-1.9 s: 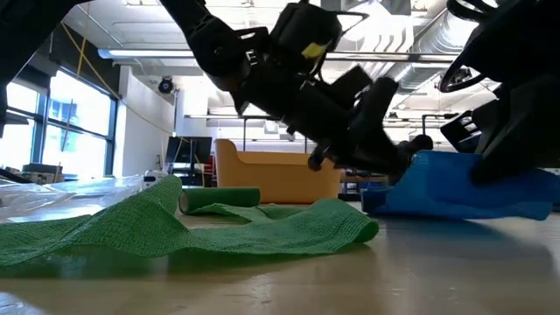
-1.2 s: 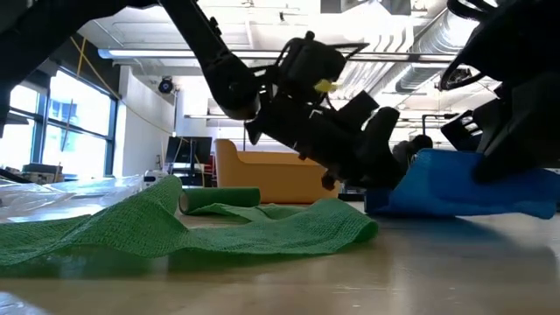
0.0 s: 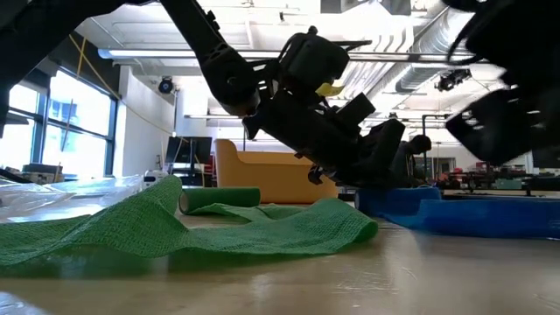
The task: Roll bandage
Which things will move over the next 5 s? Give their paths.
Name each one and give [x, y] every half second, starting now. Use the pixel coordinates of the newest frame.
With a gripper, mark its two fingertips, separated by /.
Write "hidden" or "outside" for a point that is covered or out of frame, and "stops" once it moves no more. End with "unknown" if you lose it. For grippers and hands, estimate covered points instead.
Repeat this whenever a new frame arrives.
blue bandage: [451, 214] [442, 215] [437, 215] [437, 216] [436, 216] [436, 215] [437, 217] [437, 214] [437, 214] [444, 214] [464, 214]
green bandage: [197, 229] [197, 229] [197, 229] [197, 229] [197, 229] [197, 229] [197, 229] [185, 227] stops
robot's left gripper: [391, 197]/[395, 197] [389, 197]/[393, 197] [387, 197]/[391, 197] [381, 196]/[385, 197] [396, 157]/[400, 158] [399, 156]/[403, 155] [436, 215]/[440, 208] [498, 199]/[508, 192] [519, 128]/[534, 115] [414, 62]/[421, 53] [396, 73]/[404, 65]
robot's right gripper: [544, 148]/[496, 166] [510, 229]/[481, 227] [546, 244]/[541, 244] [558, 267]/[535, 262] [519, 102]/[483, 116] [397, 160]/[397, 160] [382, 191]/[382, 191] [400, 186]/[400, 186] [413, 195]/[413, 195] [394, 188]/[394, 188] [402, 167]/[402, 167]

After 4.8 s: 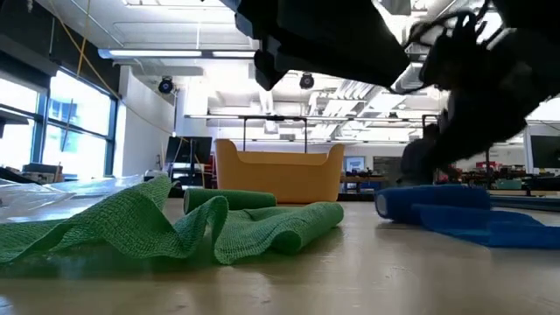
blue bandage: [455, 214] [478, 214] [483, 214] [489, 215] [511, 213] [536, 224] stops
clear zip bag: [61, 196] [61, 196] [61, 196] [61, 196] [61, 196] [61, 196] [61, 196] [57, 197] [50, 198] stops
robot's left gripper: [397, 76]/[404, 68] [390, 65]/[397, 57] [389, 63]/[397, 54] [388, 59]/[396, 51] [381, 58]/[388, 50] [381, 59]/[388, 51] [206, 64]/[207, 61] [48, 184]/[47, 185] outside [86, 123]/[86, 123] outside
robot's right gripper: [416, 170]/[416, 170] [479, 160]/[479, 160] [494, 197]/[494, 197] [453, 184]/[453, 184] [511, 168]/[511, 168] [541, 153]/[541, 153] [464, 108]/[462, 110] [340, 100]/[338, 117] [313, 54]/[311, 82] outside [320, 20]/[316, 48]

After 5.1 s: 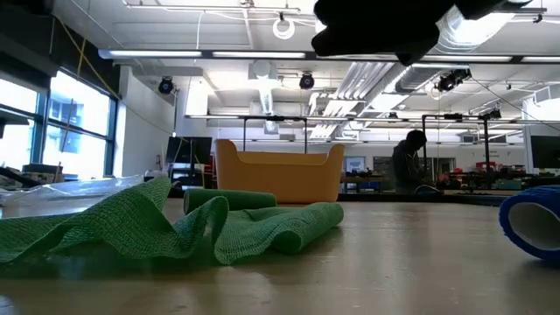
clear zip bag: [48, 198] [48, 198] [44, 198] [44, 198] [44, 198] [98, 131] [235, 116] [333, 126] [362, 156] [378, 161] [406, 182]
robot's left gripper: outside outside outside outside outside [138, 64]/[138, 64] [318, 19]/[318, 19] [360, 48]/[362, 43] [366, 106]/[385, 75] [413, 118]/[428, 97] [413, 151]/[430, 131]
robot's right gripper: [314, 26]/[312, 52] [321, 29]/[319, 57] [328, 44]/[325, 70] [327, 43]/[326, 70] [330, 49]/[328, 74] outside outside outside outside/[533, 99] outside outside

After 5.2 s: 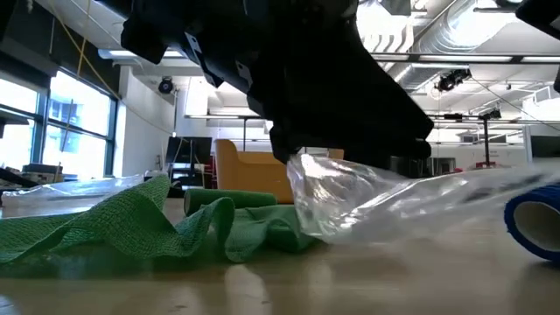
clear zip bag: [422, 200] [422, 200] [430, 192] [441, 176] [450, 158] [436, 146] [414, 145] [430, 139] [444, 129] [441, 133] [434, 126]
robot's left gripper: [417, 149]/[428, 136] [421, 143]/[427, 134] [433, 122]/[444, 107] [438, 57]/[455, 50] [407, 115]/[414, 114] [364, 137]/[365, 137] [408, 107]/[408, 107] [448, 31]/[448, 31] [409, 39]/[409, 39] [413, 24]/outside [402, 65]/[431, 40]
robot's right gripper: outside [558, 101]/[487, 109] [495, 184]/[492, 183] [444, 91]/[444, 91] [443, 74]/[443, 74] [422, 17]/[422, 17] [501, 58]/[450, 64] [487, 135]/[463, 127] [507, 117]/[507, 117] [489, 117]/[489, 117] [475, 105]/[475, 105]

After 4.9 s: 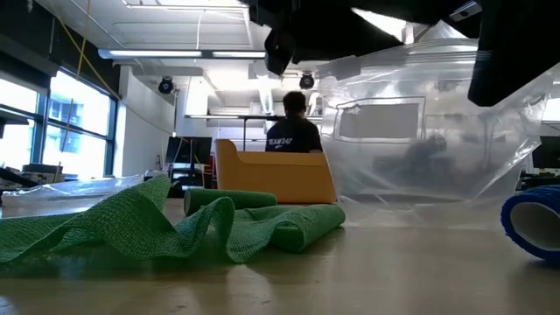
blue bandage: [538, 224] [540, 224] [538, 224] [538, 224] [538, 224] [520, 213] [514, 42] [482, 52] [450, 63] [415, 77] [409, 77]
clear zip bag: [432, 129] [439, 114] [418, 92] [373, 77] [376, 98] [391, 105] [398, 105] [385, 83] [372, 61] [343, 72] [341, 81]
robot's left gripper: [407, 52]/[438, 21] [397, 83]/[417, 66] [361, 44]/[362, 44] [346, 31]/[346, 31] [331, 63]/[331, 63] [343, 71]/[343, 71] [344, 74]/[344, 74] [346, 57]/[346, 57] [350, 47]/[350, 47] [384, 47]/[384, 47] [395, 46]/[395, 46]
robot's right gripper: [476, 108]/[476, 108] [450, 59]/[450, 59] [484, 49]/[484, 49] [439, 26]/[410, 33] outside outside outside [464, 8]/[463, 11] [458, 89]/[459, 92] [418, 98]/[421, 100] [410, 67]/[431, 89]

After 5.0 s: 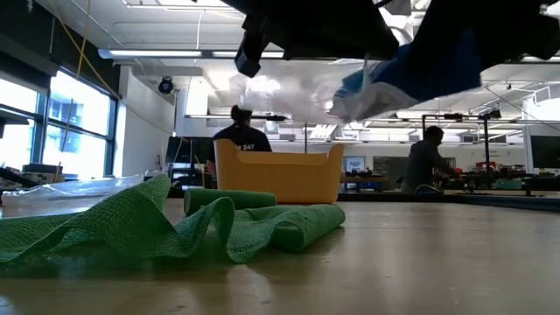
blue bandage: [409, 77] [429, 45] [435, 32] [419, 64] [404, 105] [386, 118] [396, 145] [444, 175] [440, 165] [435, 156] [432, 150]
clear zip bag: [341, 81] [399, 60] [428, 39] [412, 44] [395, 73] [379, 77] [395, 108] [442, 149] [441, 129] [440, 109] [439, 96]
robot's left gripper: [395, 46]/[395, 46] outside outside outside outside outside [354, 18]/[363, 3] outside [284, 107]/[288, 112] [363, 18]/[377, 0] [365, 21]/[377, 6]
robot's right gripper: [410, 67]/[431, 89] outside outside outside outside outside [413, 44]/[412, 45] [430, 91]/[430, 92] [454, 85]/[454, 85] [487, 15]/[487, 15] [493, 8]/[493, 8]

